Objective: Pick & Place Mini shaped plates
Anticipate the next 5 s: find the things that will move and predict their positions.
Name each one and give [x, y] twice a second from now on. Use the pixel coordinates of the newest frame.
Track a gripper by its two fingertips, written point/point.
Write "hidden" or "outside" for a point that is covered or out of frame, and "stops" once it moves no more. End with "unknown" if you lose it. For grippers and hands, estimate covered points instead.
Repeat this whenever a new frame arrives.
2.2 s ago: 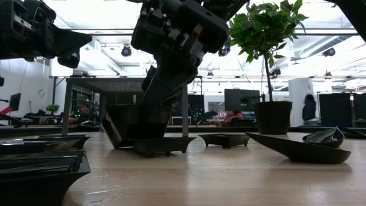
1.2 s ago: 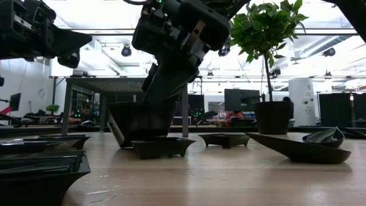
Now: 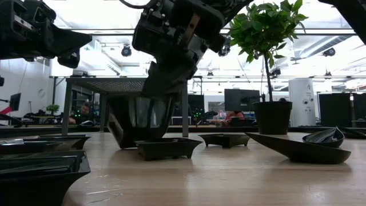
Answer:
large black angular bowl: [141, 121] [135, 119] [134, 118] [133, 118] [132, 117] [130, 118] [133, 123] [131, 136] stops
robot's right gripper: [144, 93]/[144, 93] [137, 91]/[137, 91] [140, 106]/[140, 106] [136, 88]/[136, 88] [132, 85]/[132, 85] [130, 84]/[130, 84] [135, 91]/[135, 91] [141, 109]/[140, 111] [144, 122]/[142, 122] [143, 131]/[142, 130] [133, 96]/[133, 96]

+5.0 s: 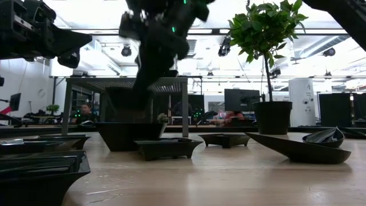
small black angular bowl: [129, 102] [144, 64] [168, 57] hidden hidden hidden hidden hidden hidden hidden hidden
robot's right gripper: [133, 96]/[133, 96] [146, 58]/[146, 58] [167, 54]/[167, 54] [165, 60]/[165, 60] [164, 64]/[164, 64] [156, 49]/[157, 50] [144, 35]/[145, 38] [135, 45]/[135, 47] [129, 44]/[129, 46] [117, 44]/[117, 51] [132, 112]/[133, 111]

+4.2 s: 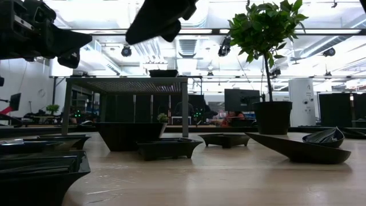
large black angular bowl: [131, 136] [131, 136] [131, 136] [132, 131] [138, 105] [145, 80] [153, 66] [162, 60] [163, 62] [163, 66] [163, 70]
robot's right gripper: [130, 38]/[130, 42] [129, 78]/[130, 81] [129, 127]/[130, 125] [126, 125]/[126, 124] [131, 127]/[131, 127] [136, 70]/[136, 70] [152, 59]/[152, 59] [158, 52]/[158, 52] [161, 57]/[161, 57] [162, 64]/[162, 64] [160, 63]/[160, 63]

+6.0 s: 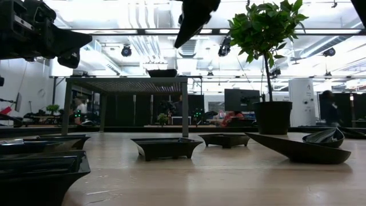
black angular bowl: hidden hidden hidden hidden hidden hidden hidden hidden [340, 53] [236, 34] [198, 38]
robot's right gripper: [177, 46]/[176, 48] [217, 32]/[214, 36] [297, 38]/[294, 42] outside outside outside outside outside outside [227, 21]/[227, 21] [177, 21]/[177, 21]

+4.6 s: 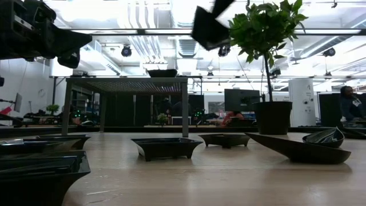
black angular bowl: [210, 30] [196, 40] [181, 50] [169, 59] [167, 64] [165, 68] [163, 73] stops
robot's right gripper: [212, 22]/[212, 22] [171, 21]/[171, 21] [169, 43]/[169, 43] [168, 55]/[168, 55] [165, 60]/[165, 60] [166, 60]/[167, 60] [162, 51]/[165, 49] [172, 46]/[173, 45] [201, 50]/[202, 51] [253, 74]/[254, 73] [317, 93]/[318, 90]

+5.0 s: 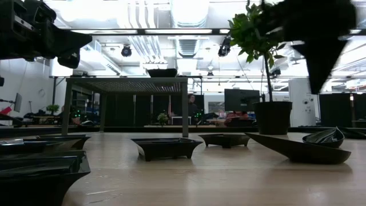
black teardrop dish: [324, 138] [324, 138] [324, 138] [323, 139] [320, 141] [293, 117] [261, 87] [209, 51] [160, 25] [149, 29] [157, 45]
robot's right gripper: [317, 93]/[318, 90] outside/[363, 116] [355, 136]/[343, 130] [352, 141]/[340, 136] [340, 140]/[334, 138] [336, 143]/[334, 142] [289, 110]/[289, 110] [214, 57]/[214, 57] [155, 28]/[155, 28] [150, 35]/[150, 35] [166, 55]/[166, 55]

